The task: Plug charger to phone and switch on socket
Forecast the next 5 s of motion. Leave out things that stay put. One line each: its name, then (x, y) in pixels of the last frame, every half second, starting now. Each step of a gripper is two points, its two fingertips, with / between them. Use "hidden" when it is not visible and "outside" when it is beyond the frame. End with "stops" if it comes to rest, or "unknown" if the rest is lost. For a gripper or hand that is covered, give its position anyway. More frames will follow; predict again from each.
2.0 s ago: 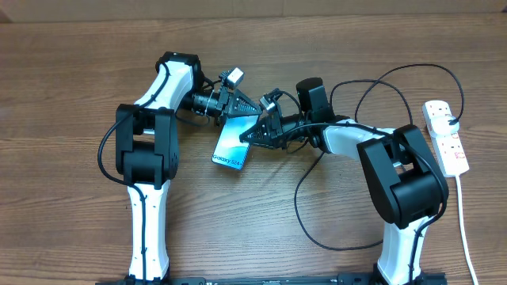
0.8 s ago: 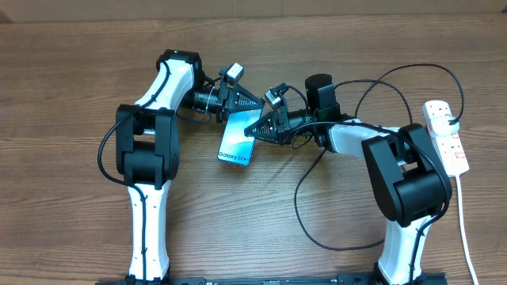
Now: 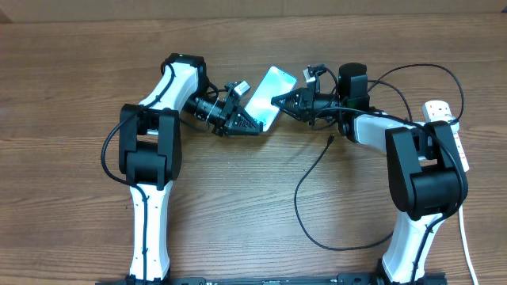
Galaxy S24+ phone: (269, 99) (262, 110) (259, 119) (254, 122) (253, 126) (255, 126) (256, 129) (252, 133) (251, 134) (250, 134) (251, 122)
robot's left gripper: (260, 131)/(260, 130) (257, 135)/(265, 126) (258, 128)/(259, 127) (255, 132)/(255, 132) (254, 135)/(254, 135) (258, 135)/(259, 135) (258, 140)/(262, 136) (255, 141)/(259, 137) (256, 136)/(257, 135) (256, 135)/(257, 135) (259, 118)/(259, 117)
robot's right gripper: (274, 104)/(274, 104) (269, 113)/(269, 113) (264, 122)/(264, 122) (259, 115)/(265, 126) (266, 113)/(270, 120) (270, 114)/(270, 116) (270, 117)/(270, 117) (262, 124)/(262, 124) (260, 125)/(260, 125) (263, 117)/(269, 126) (308, 124)/(322, 133)

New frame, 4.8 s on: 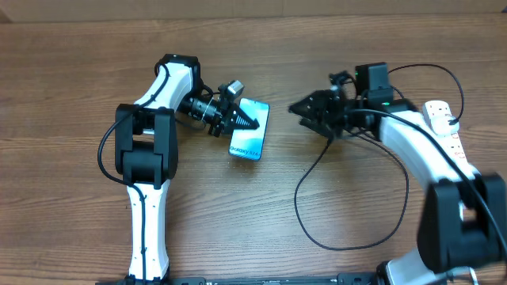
Galaxy S24+ phone: (250, 129) (253, 111) (246, 108) (262, 158) (271, 185) (270, 179) (268, 174) (267, 168) (267, 163) (267, 158) (265, 151)
robot's left gripper: (256, 128)/(256, 128) (260, 108)/(260, 107) (254, 106)/(254, 105) (293, 157)/(293, 156) (276, 201)/(276, 201) (282, 185)/(282, 185) (275, 176)/(275, 176) (269, 171)/(270, 171) (269, 173)/(269, 173) (258, 171)/(258, 171) (269, 148)/(269, 148)
robot's right gripper: (291, 110)/(300, 120) (325, 148)/(354, 160) (320, 148)/(355, 162) (318, 134)/(351, 147) (318, 132)/(351, 145) (318, 132)/(351, 145) (318, 132)/(351, 145) (318, 132)/(351, 145) (318, 132)/(351, 145) (318, 132)/(351, 145) (319, 123)/(345, 133)

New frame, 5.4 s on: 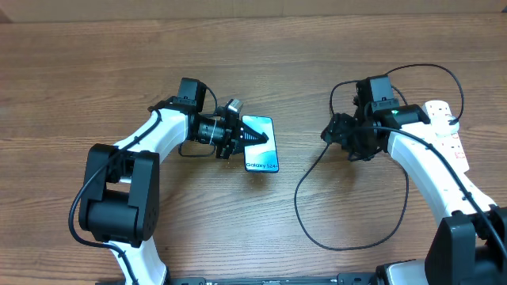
Galaxy S24+ phone: (260, 144) (260, 144) (260, 143) (260, 143) (260, 143) (260, 143) (260, 143) (260, 143) (259, 141) (246, 128) (238, 117)
black charger cable plug: (330, 140) hidden hidden hidden hidden (329, 158) (329, 158) (328, 159) (321, 156) (300, 155) (281, 154)
robot's left gripper: (264, 142)/(264, 142) (264, 142)/(264, 142) (265, 142)/(265, 142) (265, 142)/(265, 142) (265, 142)/(265, 142) (265, 142)/(265, 142) (265, 142)/(265, 142) (265, 142)/(265, 142) (266, 138)/(266, 138) (248, 122)/(248, 122) (241, 101)/(241, 100)
robot's right gripper: (325, 136)/(347, 147) (311, 144)/(336, 153) (319, 148)/(344, 158) (326, 145)/(342, 151) (334, 148)/(334, 148) (320, 161)/(337, 164) (326, 158)/(334, 160) (329, 161)/(332, 162) (323, 158)/(323, 158) (299, 168)/(299, 168) (283, 164)/(283, 164)

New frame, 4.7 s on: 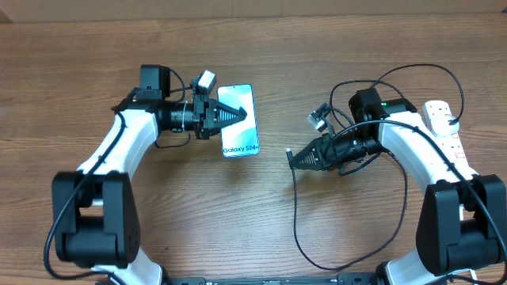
Galaxy S24+ phone: (238, 120) (238, 114) (238, 108) (238, 104) stops
black charger cable plug: (290, 156) (276, 153) (262, 150) (250, 147) (248, 147) stops
robot's left gripper: (244, 117)/(244, 117) (240, 98)/(240, 98) (241, 100)/(241, 99) (242, 99)/(242, 99) (242, 99)/(242, 99) (236, 95)/(236, 95) (236, 96)/(236, 96) (239, 97)/(239, 97) stops
robot's right gripper: (292, 165)/(292, 165) (282, 163)/(282, 163) (270, 153)/(270, 153) (253, 158)/(253, 158) (252, 158)/(252, 158) (251, 160)/(251, 160) (251, 160)/(251, 160) (251, 159)/(251, 159) (251, 160)/(251, 160) (251, 159)/(251, 159) (250, 155)/(250, 155)

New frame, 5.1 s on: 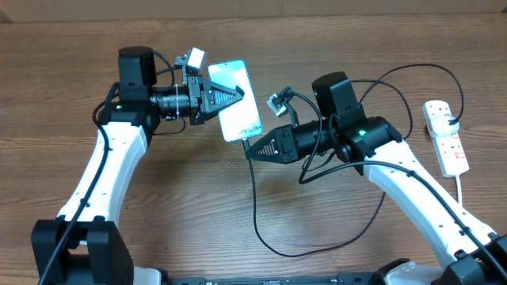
Galaxy S24+ phone: (235, 101) (233, 108) (238, 116) (242, 116) (241, 116) (240, 114) (238, 110) (240, 108) (250, 116) (250, 116) (254, 119)
black charger cable plug: (246, 145) (243, 154) (248, 159) (249, 161) (248, 160) (245, 159) (242, 155) (249, 156) (255, 163) stops
robot's left gripper: (240, 98)/(240, 98) (240, 106)/(240, 106) (245, 112)/(245, 112) (246, 113)/(247, 113) (247, 113)/(247, 113) (247, 112)/(247, 112) (245, 107)/(245, 107) (245, 106)/(245, 106) (257, 118)/(257, 118) stops
robot's right gripper: (249, 153)/(249, 153) (246, 136)/(246, 136) (246, 145)/(261, 144) (254, 163)/(268, 162) (246, 172)/(255, 170) (246, 168)/(246, 168) (241, 162)/(241, 162) (241, 152)/(247, 152) (246, 132)/(259, 129) (251, 129)/(261, 128) (254, 132)/(254, 132)

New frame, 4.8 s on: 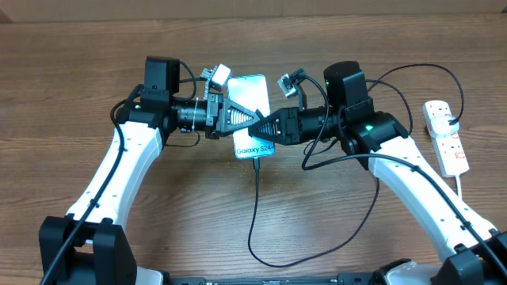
Galaxy S24+ phone: (251, 116) (259, 123) (267, 129) (275, 135) (272, 136) (271, 137) (273, 138) stops
black charger cable plug: (257, 164) (261, 166) (265, 169) stops
robot's left gripper: (259, 119)/(259, 119) (256, 121)/(262, 115) (213, 137)/(242, 123) (177, 140)/(212, 127) stops
robot's right gripper: (252, 131)/(254, 131) (254, 134)/(254, 134) (271, 136)/(271, 136) (275, 149)/(275, 149) (271, 151)/(271, 151) (270, 149)/(271, 149) (270, 148)/(276, 151) (270, 147)/(280, 152) (269, 145)/(284, 152) (263, 138)/(291, 153) (263, 138)/(291, 153)

